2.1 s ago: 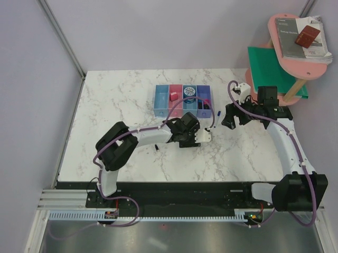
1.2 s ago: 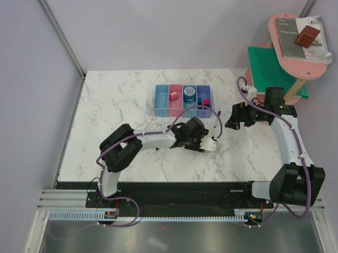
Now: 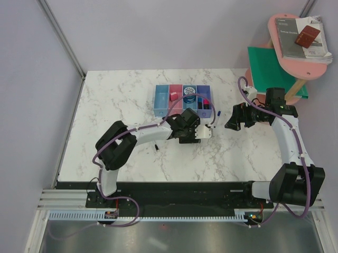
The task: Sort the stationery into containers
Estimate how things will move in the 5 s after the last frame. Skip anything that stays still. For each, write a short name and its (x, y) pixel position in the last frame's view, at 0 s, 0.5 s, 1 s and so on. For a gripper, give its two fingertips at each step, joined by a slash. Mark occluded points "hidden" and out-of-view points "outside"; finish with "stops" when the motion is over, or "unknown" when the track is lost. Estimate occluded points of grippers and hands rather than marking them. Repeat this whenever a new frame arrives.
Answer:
robot's left gripper: (188, 129)/(189, 140) (190, 128)/(191, 139) (195, 127)/(197, 137) (193, 131)/(197, 140) (191, 134)/(195, 143) (192, 135)/(195, 142) (188, 128)/(191, 136) (198, 124)/(201, 133) (205, 124)/(207, 133) (205, 123)/(207, 133) (201, 123)/(204, 134)
robot's right gripper: (225, 126)/(236, 120) (226, 126)/(237, 121) (226, 127)/(238, 121) (227, 126)/(239, 121) (227, 127)/(238, 121) (226, 127)/(236, 122) (227, 123)/(233, 122) (216, 120)/(219, 118) (212, 121)/(214, 119) (207, 126)/(209, 125) (207, 125)/(208, 125)

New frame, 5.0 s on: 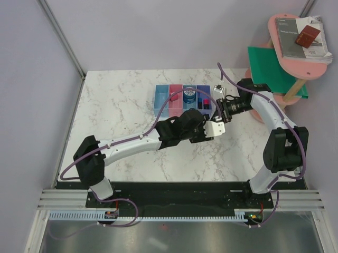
blue eraser: hidden (197, 106) (178, 99) (175, 101) hidden hidden (173, 105) stops
black-capped white marker: hidden hidden (155, 142) (155, 142) (155, 142) (153, 142) (151, 141) (151, 142) (151, 132) (156, 100) (159, 94)
robot's left gripper: (201, 123)/(204, 134) (162, 119)/(168, 133) (144, 129)/(152, 140) (148, 135)/(156, 144) (150, 135)/(158, 144) (152, 134)/(160, 143) (150, 134)/(159, 143) (155, 140)/(155, 140) (154, 137)/(154, 137) (160, 91)/(160, 91) (163, 93)/(163, 93)
robot's right gripper: (207, 125)/(208, 125) (196, 106)/(198, 105) (178, 97)/(180, 95) (176, 103)/(177, 101) (174, 107)/(177, 103) (175, 106)/(179, 99) (186, 90)/(191, 82) (219, 113)/(225, 109) (215, 120)/(221, 117) (213, 124)/(219, 122) (214, 122)/(218, 120)

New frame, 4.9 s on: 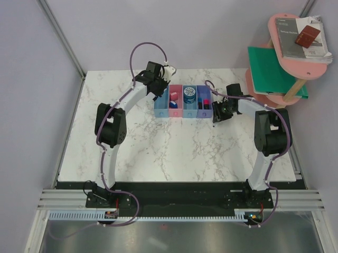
black-capped white marker: (159, 94) (160, 95) (161, 102) (161, 102) hidden (161, 102) (161, 102) (161, 102) (161, 102) hidden hidden
blue-capped white marker: (215, 119) (216, 119) (218, 122) (229, 118) hidden (202, 117) (190, 120) (187, 123) stops
robot's left gripper: (162, 93)/(162, 93) (162, 93)/(164, 95) (158, 94)/(166, 99) (159, 91)/(166, 98) (172, 109)/(175, 115) (181, 108)/(180, 115) (185, 112)/(184, 119) (184, 115)/(183, 122) (184, 113)/(182, 121) (184, 123)/(182, 130) (183, 128)/(182, 132)
robot's right gripper: (213, 122)/(218, 121) (215, 121)/(216, 121) (219, 125)/(220, 125) (230, 121)/(231, 121) (227, 115)/(228, 114) (212, 115)/(211, 114) (193, 118)/(193, 117) (191, 119)/(191, 119) (193, 125)/(193, 124) (193, 125)/(192, 124) (191, 123)/(191, 122)

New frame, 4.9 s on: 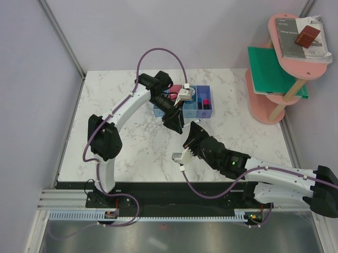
blue-capped white marker: (188, 125) (187, 124) hidden hidden hidden (163, 91) (164, 93) (164, 96) (162, 101) stops
robot's left gripper: (184, 126)/(182, 133) (183, 130)/(183, 131) (180, 132)/(180, 133) (154, 103)/(154, 103) (152, 94)/(153, 94) (163, 99)/(163, 99) (163, 100)/(164, 100) (161, 100)/(165, 101) (161, 98)/(166, 98) (165, 96)/(169, 97) (164, 96)/(168, 98)
robot's right gripper: (191, 123)/(191, 123) (193, 125)/(188, 118) (196, 124)/(191, 112) (213, 119)/(219, 103) (214, 122)/(221, 106) stops

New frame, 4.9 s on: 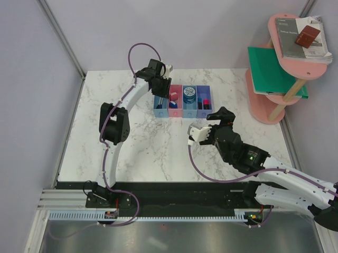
blue eraser: (173, 105) (173, 105) (173, 105) (173, 105) (173, 105) (173, 105) (179, 105) stops
black-capped white marker: (160, 102) (160, 102) (160, 102) (160, 102) (160, 102) (160, 102) (164, 104) stops
blue-capped white marker: (162, 101) (162, 101) (162, 101) (162, 101) (162, 101) (162, 101) (166, 103) stops
four-bin colored organizer: (183, 101) (183, 101) (183, 101) (183, 101) (183, 101) (183, 101) (188, 102) stops
blue-capped black highlighter: (200, 104) (200, 104) (200, 104) (200, 104) (200, 104) (200, 104) (205, 103) stops
robot's left gripper: (164, 97)/(169, 98) (164, 96)/(169, 97) (163, 93)/(168, 94) (163, 93)/(168, 94) (163, 96)/(167, 98) (163, 99)/(167, 100) (167, 104)/(170, 106) (167, 101)/(171, 104) (168, 74)/(173, 78) (152, 84)/(157, 87) (150, 93)/(155, 96)
robot's right gripper: (215, 124)/(221, 107) (215, 124)/(221, 107) (215, 124)/(221, 107) (215, 124)/(221, 107) (215, 124)/(221, 108) (215, 125)/(221, 108) (215, 125)/(221, 108) (214, 122)/(221, 105) (218, 96)/(231, 79) (228, 95)/(241, 82) (223, 108)/(234, 96)

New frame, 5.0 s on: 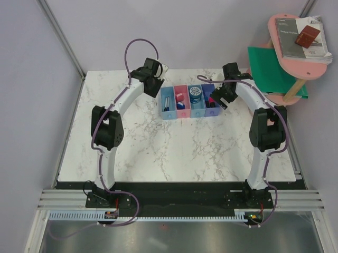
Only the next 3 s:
blue eraser: (181, 105) (179, 105) (177, 105) (175, 105) stops
robot's left gripper: (150, 93)/(155, 96) (152, 98)/(156, 100) (152, 101)/(156, 103) (150, 101)/(154, 103) (149, 102)/(153, 105) (132, 90)/(146, 97) (115, 103)/(133, 111)
robot's right gripper: (224, 107)/(235, 96) (222, 108)/(232, 97) (219, 108)/(230, 97) (218, 108)/(228, 97) (217, 108)/(228, 96) (219, 99)/(234, 86) (228, 114)/(244, 100)

